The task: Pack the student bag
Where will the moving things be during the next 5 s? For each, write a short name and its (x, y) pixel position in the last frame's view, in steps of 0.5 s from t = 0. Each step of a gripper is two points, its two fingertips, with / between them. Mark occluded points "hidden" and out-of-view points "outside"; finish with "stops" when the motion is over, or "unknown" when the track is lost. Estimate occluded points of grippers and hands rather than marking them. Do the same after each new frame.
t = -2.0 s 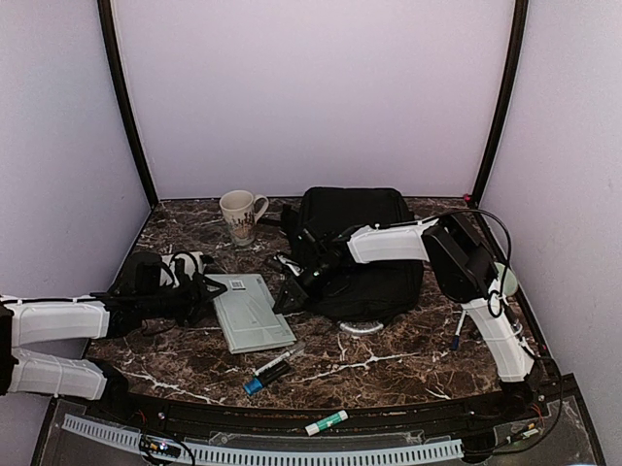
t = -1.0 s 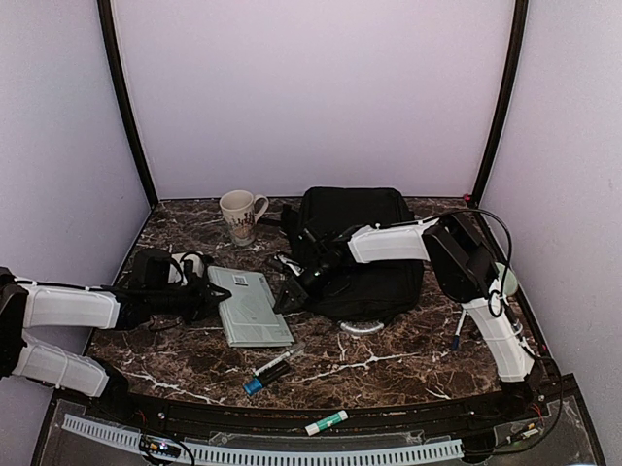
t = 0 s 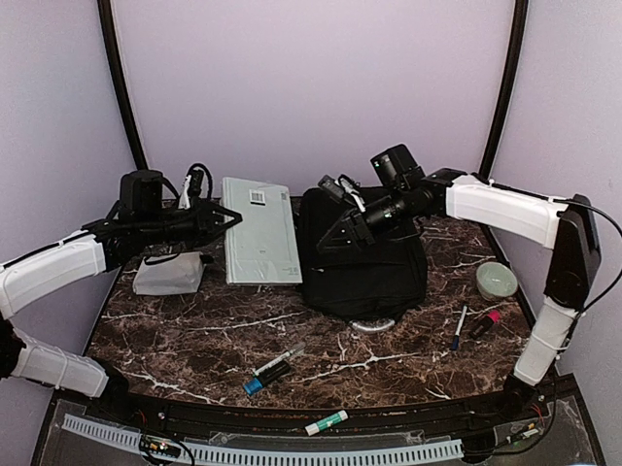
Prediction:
grey shrink-wrapped notebook: (260, 232) (292, 217) (304, 207) (308, 207) (331, 213) (414, 211) (428, 215) (428, 217) (429, 217) (440, 193) (443, 197)
left gripper: (242, 217)/(239, 221) (269, 203)/(267, 206) (279, 194)/(277, 197) (283, 195)/(281, 198) (291, 207)/(290, 213) (325, 228)/(321, 234) (360, 282)/(355, 286) (361, 299)/(356, 302) (360, 306)/(355, 308) (367, 276)/(362, 279) (371, 237)/(367, 241)
right gripper: (318, 246)/(324, 251) (337, 227)/(341, 233) (331, 214)/(334, 219) (329, 206)/(331, 210) (349, 208)/(352, 211) (429, 212)/(432, 215) (441, 218)/(444, 220) (441, 219)/(444, 221) (441, 220)/(444, 222) (455, 195)/(458, 197) (462, 200)/(465, 202)

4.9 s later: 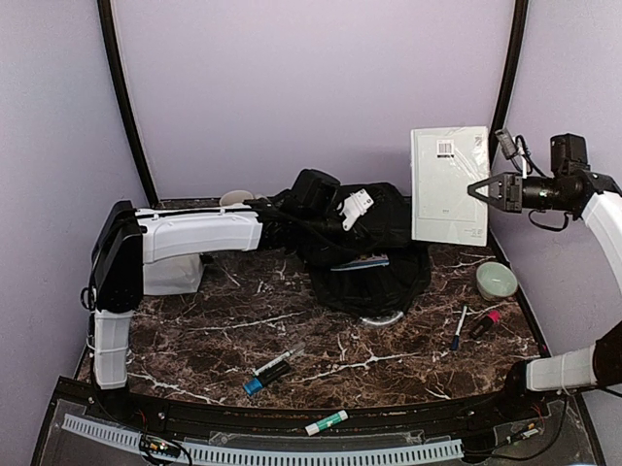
grey shrink-wrapped notebook: (449, 185) (415, 253) (387, 307) (368, 304) (365, 286) (363, 278) (365, 280) (363, 285) (360, 293) (358, 297) (356, 297)
black backpack: (364, 249) (363, 248) (362, 247) (362, 247) (361, 247) (361, 246) (361, 246) (364, 249) (372, 255) stops
left gripper: (372, 239)/(368, 243) (364, 230)/(361, 234) (360, 224)/(356, 228) (360, 223)/(356, 227) (360, 226)/(356, 229) (361, 228)/(357, 232) (359, 228)/(355, 231) (357, 227)/(353, 231) (359, 229)/(355, 233) (358, 231)/(354, 235) (354, 232)/(350, 236)
right gripper: (467, 189)/(470, 191) (435, 252)/(438, 255) (405, 301)/(409, 304) (383, 296)/(387, 299) (379, 273)/(382, 277) (376, 264)/(379, 268) (382, 269)/(386, 274) (398, 279)/(405, 286) (406, 300)/(419, 306) (414, 337)/(431, 336) (417, 329)/(435, 329)

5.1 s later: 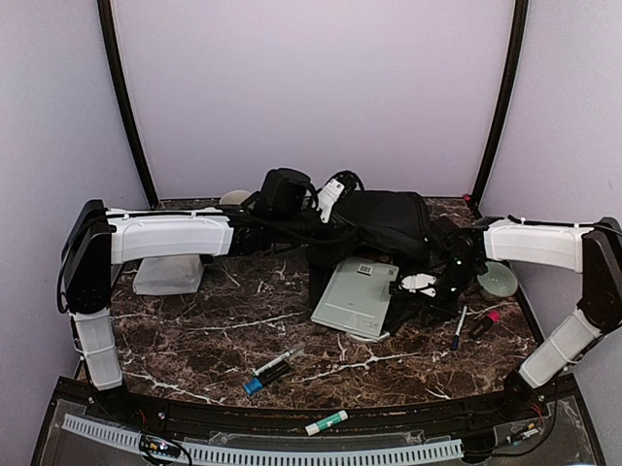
grey shrink-wrapped notebook: (356, 297) (351, 290) (351, 290) (351, 290) (347, 280) (349, 263) (349, 252) hidden hidden (331, 279) (310, 271)
black backpack: (370, 257) (357, 253) (357, 253) (357, 253) (356, 253) (356, 253) (356, 253) (356, 253) (353, 260) (341, 279) (312, 277)
white pen with clear cap: (279, 359) (279, 359) (279, 359) (279, 359) (279, 359) (279, 359) (279, 359) (279, 359) (279, 359) (275, 359) (242, 356)
black highlighter with blue cap: (266, 378) (266, 378) (266, 378) (266, 378) (266, 378) (266, 378) (266, 378) (266, 378) (266, 378) (265, 378) (255, 383)
left gripper: (353, 232)/(349, 236) (347, 236)/(343, 240) (348, 235)/(344, 239) (348, 234)/(344, 238) (348, 233)/(344, 237) (348, 230)/(344, 234) (348, 230)/(344, 234) (348, 230)/(344, 234) (347, 230)/(344, 234) (338, 232)/(334, 236) (277, 249)/(273, 252)
right gripper: (418, 320)/(435, 322) (421, 290)/(435, 297) (403, 313)/(416, 318) (380, 329)/(392, 332) (364, 316)/(376, 318) (355, 293)/(367, 296) (343, 282)/(354, 285) (340, 264)/(350, 268) (345, 279)/(355, 283) (354, 304)/(364, 310) (366, 312)/(377, 319)

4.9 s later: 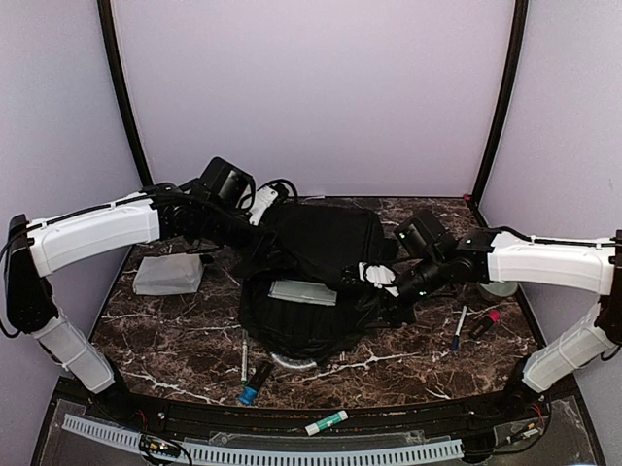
black backpack: (312, 278) (313, 275) (341, 261) stops
white fabric pouch: (169, 274) (169, 274) (169, 274) (169, 274) (169, 274) (169, 274) (169, 274) (169, 274) (175, 276) (207, 290) (216, 295)
white pen with clear cap: (244, 355) (227, 358) stops
left gripper: (276, 247)/(271, 249) (289, 272)/(285, 275) (329, 273)/(319, 281) (331, 287)/(317, 297) (326, 269)/(313, 280) (302, 249)/(287, 261) (239, 247)/(225, 260) (177, 244)/(163, 260) (163, 250)/(147, 268) (209, 260)/(191, 273) (200, 230)/(190, 237)
right gripper: (366, 313)/(378, 319) (362, 308)/(372, 314) (373, 281)/(382, 288) (372, 289)/(380, 294) (375, 276)/(383, 282) (373, 292)/(382, 298) stops

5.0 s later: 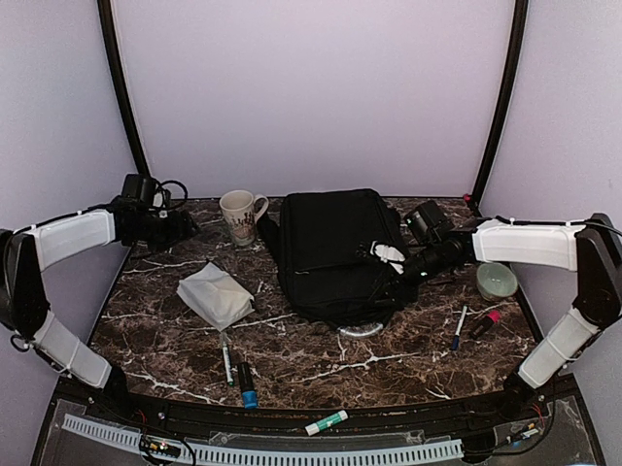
white fabric pouch: (216, 295) (216, 295) (218, 295) (226, 296) (239, 293) (253, 289) (251, 290) (254, 290) (256, 290) (257, 293) (292, 316)
left gripper: (199, 229)/(190, 236) (190, 265)/(165, 287) (202, 280)/(182, 302) (217, 277)/(200, 299) (229, 277)/(215, 291) (234, 277)/(223, 287) (229, 271)/(215, 286) (237, 282)/(224, 292) (243, 283)/(230, 291) (240, 288)/(229, 295) (227, 279)/(215, 287)
right gripper: (370, 296)/(379, 302) (368, 288)/(377, 294) (342, 263)/(352, 269) (330, 279)/(341, 284) (331, 281)/(342, 285) (321, 277)/(331, 281) (262, 285)/(274, 288) (258, 292)/(271, 294) (260, 290)/(270, 292) (268, 284)/(274, 286) (297, 301)/(302, 303)

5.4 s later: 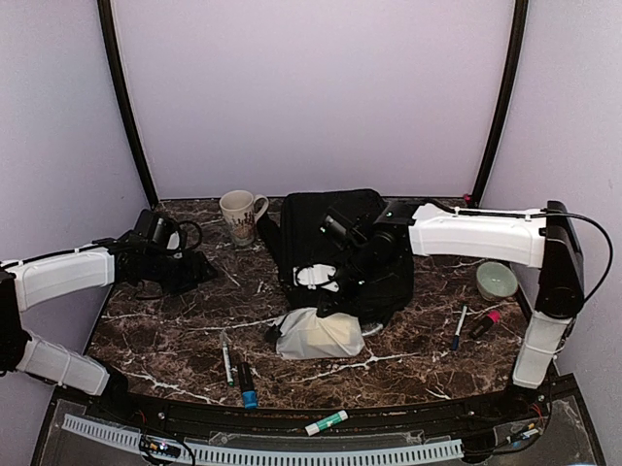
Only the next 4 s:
white fabric pouch: (319, 333) (328, 339) (331, 336) (337, 353) (339, 361) (376, 318) (417, 316) (428, 337) (430, 350)
left gripper: (217, 273)/(204, 282) (223, 275)/(211, 282) (227, 274)/(216, 281) (231, 271)/(220, 277) (242, 266)/(232, 271) (298, 278)/(289, 288) (324, 307)/(316, 313) (336, 313)/(330, 317) (342, 304)/(337, 306)
right gripper: (319, 314)/(325, 316) (340, 338)/(346, 337) (331, 330)/(336, 329) (333, 347)/(339, 345) (339, 347)/(345, 345) (375, 304)/(381, 303) (416, 300)/(422, 299) (420, 329)/(426, 329) (423, 359)/(432, 357)

